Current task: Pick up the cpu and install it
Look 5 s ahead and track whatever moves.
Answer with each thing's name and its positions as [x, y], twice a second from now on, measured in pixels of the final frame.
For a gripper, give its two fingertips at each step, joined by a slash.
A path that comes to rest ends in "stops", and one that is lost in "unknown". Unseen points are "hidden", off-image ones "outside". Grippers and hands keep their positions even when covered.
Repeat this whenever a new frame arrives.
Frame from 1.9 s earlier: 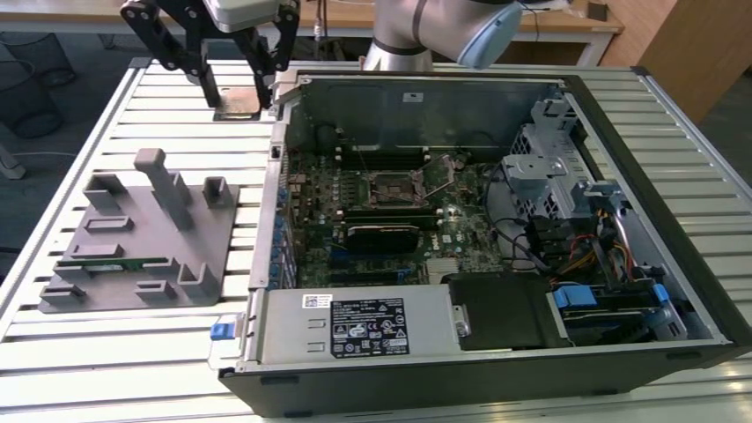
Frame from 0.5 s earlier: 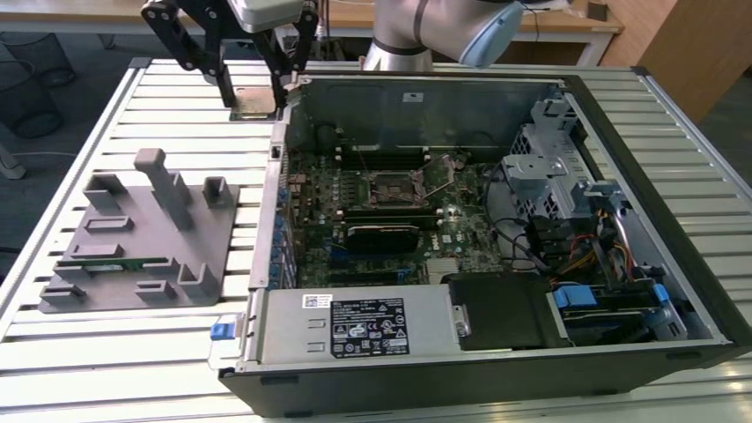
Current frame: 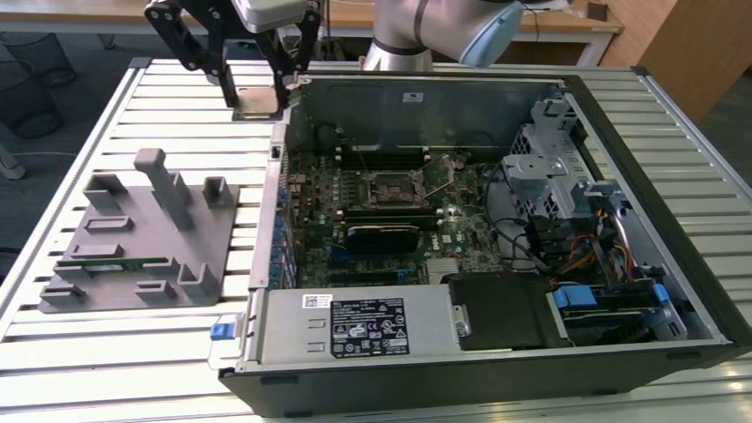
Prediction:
square silver CPU chip: [256, 103] [259, 104] [261, 105] [263, 105] [264, 105] [266, 105] [268, 105] stops

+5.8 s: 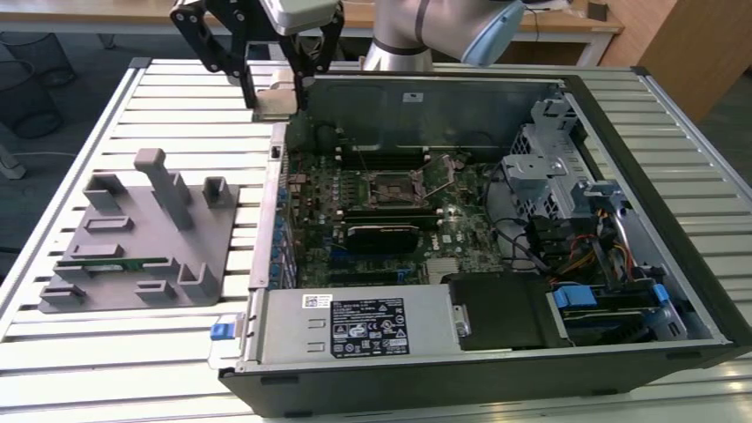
square silver CPU chip: [275, 106] [293, 106] [313, 107] [334, 107] [354, 106] [372, 105] [384, 103] [397, 101] [410, 99] stops
gripper: [301, 118]/[260, 118] [316, 119]/[276, 119] [337, 119]/[298, 119] [356, 119]/[318, 119] [375, 118]/[338, 118] [392, 115]/[356, 115] [405, 112]/[369, 112] [412, 109]/[377, 109] [425, 109]/[390, 109] stops

